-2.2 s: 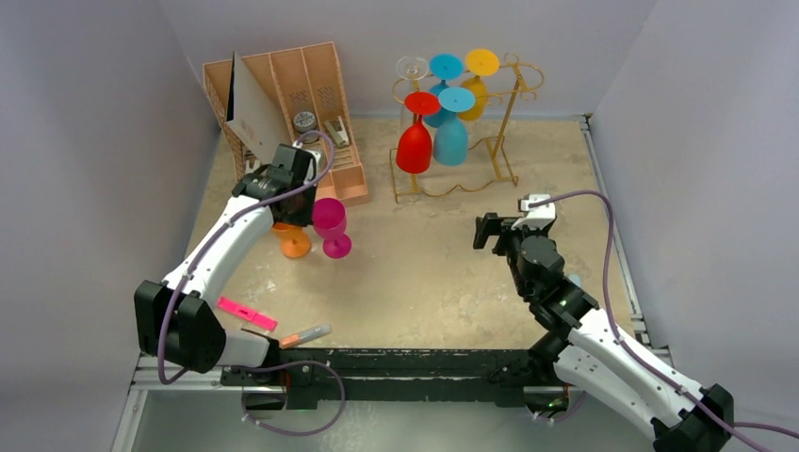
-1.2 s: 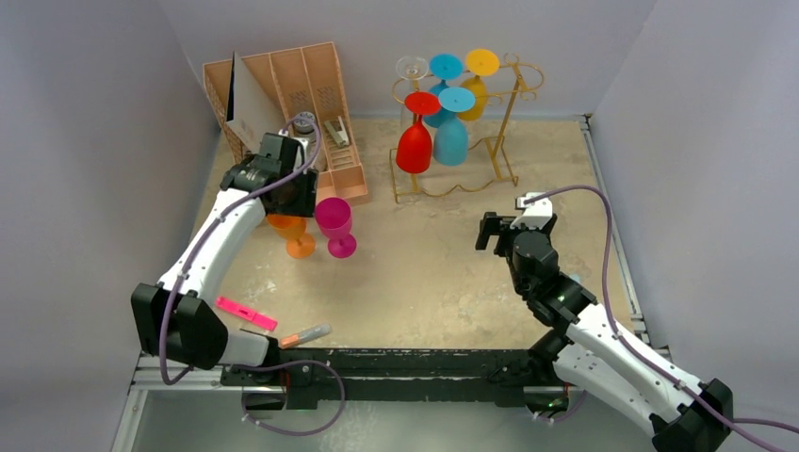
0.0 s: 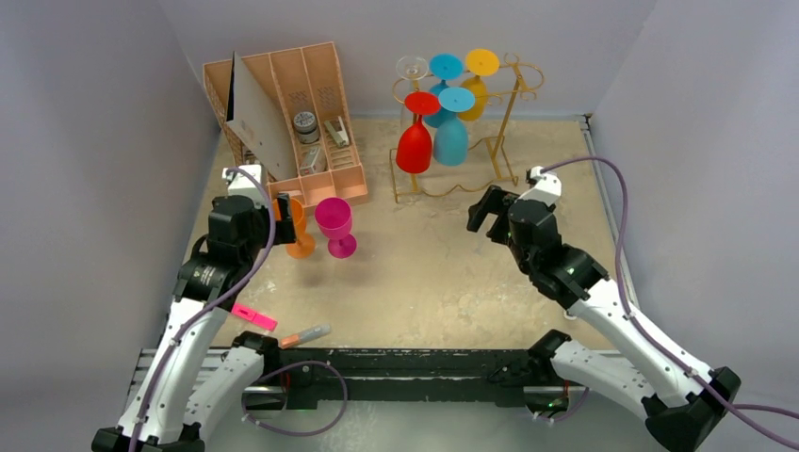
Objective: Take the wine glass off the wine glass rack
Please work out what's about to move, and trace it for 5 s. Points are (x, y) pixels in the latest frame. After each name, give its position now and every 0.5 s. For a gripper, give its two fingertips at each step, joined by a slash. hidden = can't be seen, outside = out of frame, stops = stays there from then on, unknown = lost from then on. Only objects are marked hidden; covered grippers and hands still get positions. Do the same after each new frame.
robot's left gripper: (249, 220)/(289, 218) (226, 221)/(267, 214) stops
robot's right gripper: (472, 207)/(509, 217) (500, 183)/(530, 204) (469, 156)/(508, 169) (458, 128)/(488, 145) (449, 112)/(468, 130) (466, 95)/(476, 111) (459, 98)/(464, 108) (463, 98)/(469, 108) (466, 98)/(469, 103) stops

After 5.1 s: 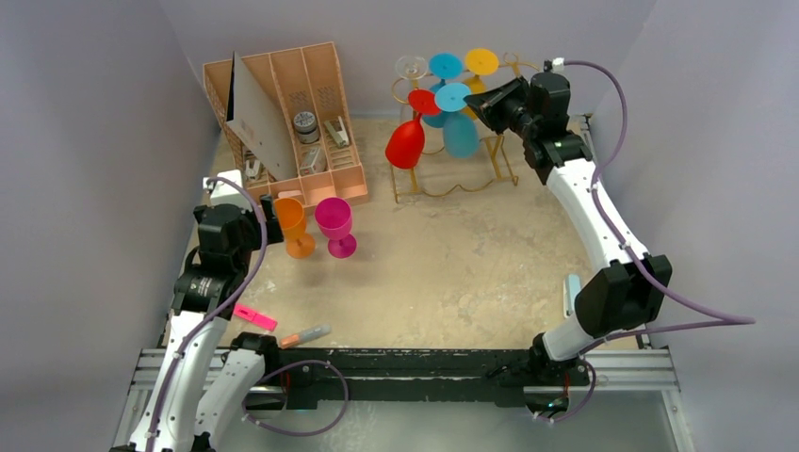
light blue wine glass: (457, 122) (461, 125) (463, 128) (462, 130) (456, 140) (449, 154) (422, 183) (390, 215) (376, 228) stops
robot's left gripper: (230, 224)/(271, 217) (231, 224)/(272, 218) (229, 224)/(270, 218) (224, 225)/(265, 218) (231, 227)/(272, 220) (284, 215)/(317, 215) (324, 215)/(344, 216) (337, 216)/(350, 218) (357, 230)/(362, 234) (369, 231)/(370, 232) (372, 227)/(373, 227)
robot's right gripper: (467, 99)/(467, 99) (474, 102)/(474, 102) (474, 105)/(475, 105) (475, 107)/(475, 107) (469, 119)/(469, 120) (464, 130)/(464, 130) (434, 167)/(434, 167) (399, 203)/(399, 203) (384, 216)/(384, 216) (385, 218)/(385, 218) (389, 233)/(392, 230)

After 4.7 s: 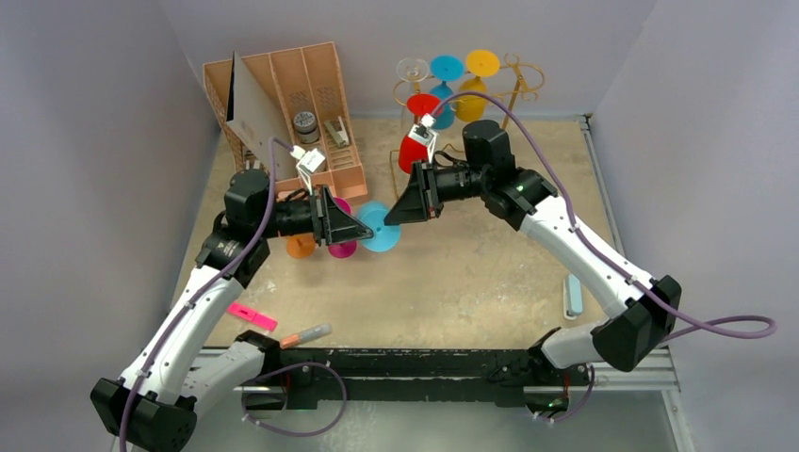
light blue wine glass: (378, 226) (380, 220) (380, 217) (378, 216) (378, 216) (379, 217) (388, 225) (390, 235) (386, 244) (383, 253) (379, 259)
robot's left gripper: (372, 230)/(372, 230) (373, 226)/(373, 226) (372, 225)/(373, 225) (372, 222)/(373, 222) (373, 223)/(373, 223) (372, 221)/(373, 224) (361, 220)/(372, 227) (356, 219)/(370, 226) (346, 218)/(366, 225) (361, 224)/(373, 233) (368, 233)/(368, 237)
robot's right gripper: (384, 220)/(387, 219) (390, 233)/(392, 231) (387, 229)/(387, 228) (387, 230)/(387, 230) (388, 232)/(389, 231) (391, 234)/(391, 234) (401, 251)/(401, 251) (415, 279)/(415, 279) (413, 291)/(413, 290) (420, 300)/(420, 300) (421, 300)/(420, 300)

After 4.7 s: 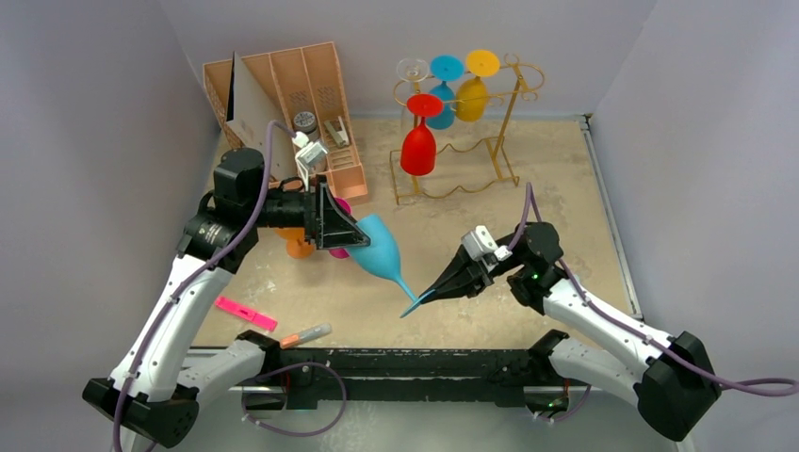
light blue wine glass: (381, 257) (377, 261) (376, 263) (378, 265) (378, 267) (376, 267) (373, 267) (360, 264) (339, 268) (320, 263) (302, 254)
robot's left gripper: (367, 230)/(370, 238) (368, 237)/(368, 239) (364, 245)/(364, 247) (367, 243)/(366, 248) (365, 251)/(365, 252) (364, 254)/(364, 255) (362, 256)/(362, 256) (357, 252)/(358, 253) (344, 253)/(345, 253) (322, 254)/(323, 254) (314, 248)/(315, 248)
robot's right gripper: (421, 300)/(420, 299) (420, 300)/(420, 300) (420, 297)/(419, 296) (423, 300)/(423, 300) (423, 300)/(422, 299) (423, 301)/(419, 291) (422, 298)/(416, 274) (420, 271)/(424, 245) (419, 258)/(427, 231) (429, 231)/(450, 214) (429, 224)/(460, 213)

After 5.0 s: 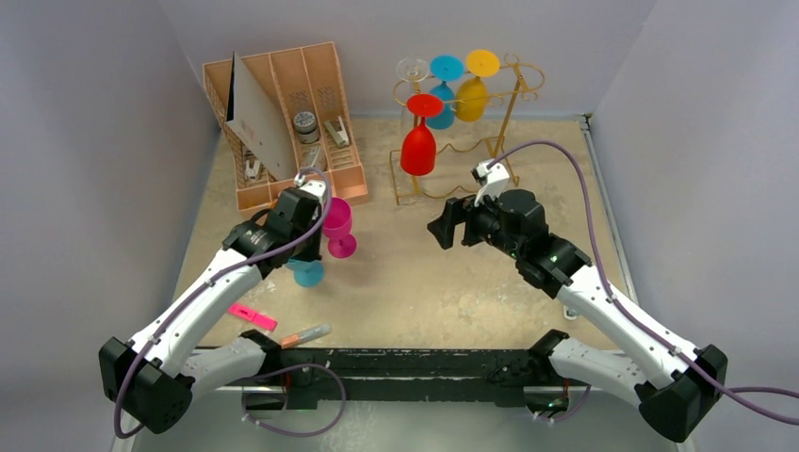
robot's left gripper: (314, 248)/(315, 248) (318, 248)/(320, 248) (316, 252)/(322, 253) (312, 249)/(326, 252) (301, 238)/(324, 243) (289, 218)/(324, 226) (254, 192)/(293, 194) (240, 194)/(278, 186) (242, 201)/(279, 193) stops
robot's right gripper: (429, 224)/(460, 213) (430, 227)/(461, 216) (431, 226)/(462, 216) (434, 231)/(467, 224) (439, 227)/(473, 221) (448, 196)/(484, 195) (441, 142)/(468, 155) (435, 108)/(451, 123) (433, 101)/(443, 112) (430, 103)/(436, 110) (431, 100)/(432, 101)

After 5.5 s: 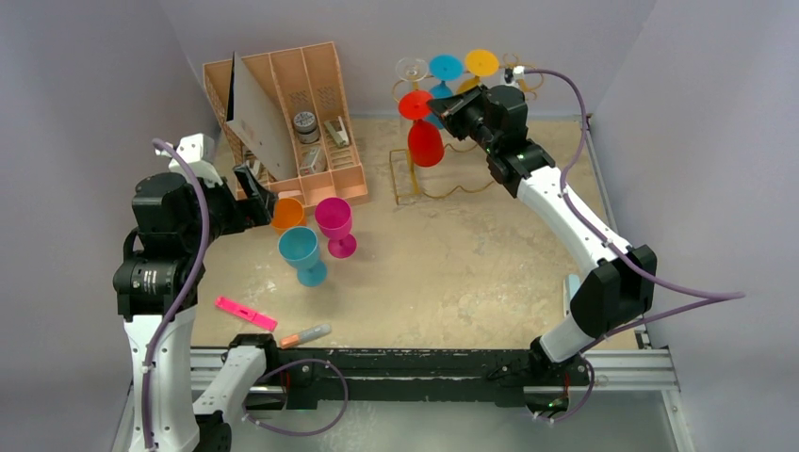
red wine glass: (422, 130) (423, 132) (426, 131) (428, 133) (426, 141) (417, 161) (405, 202) (398, 232) stops
robot's left gripper: (236, 201)/(275, 194) (241, 200)/(280, 194) (256, 200)/(292, 196) (264, 200)/(298, 197) (266, 200)/(300, 198) (292, 199)/(318, 200) (329, 209)/(344, 212) (364, 212)/(372, 216) (388, 236)/(393, 241) stops
robot's right gripper: (429, 103)/(429, 103) (430, 105)/(430, 105) (431, 107)/(431, 107) (435, 107)/(435, 107) (430, 115)/(430, 115) (418, 137)/(418, 137) (408, 190)/(408, 190) (401, 226)/(401, 226) stops

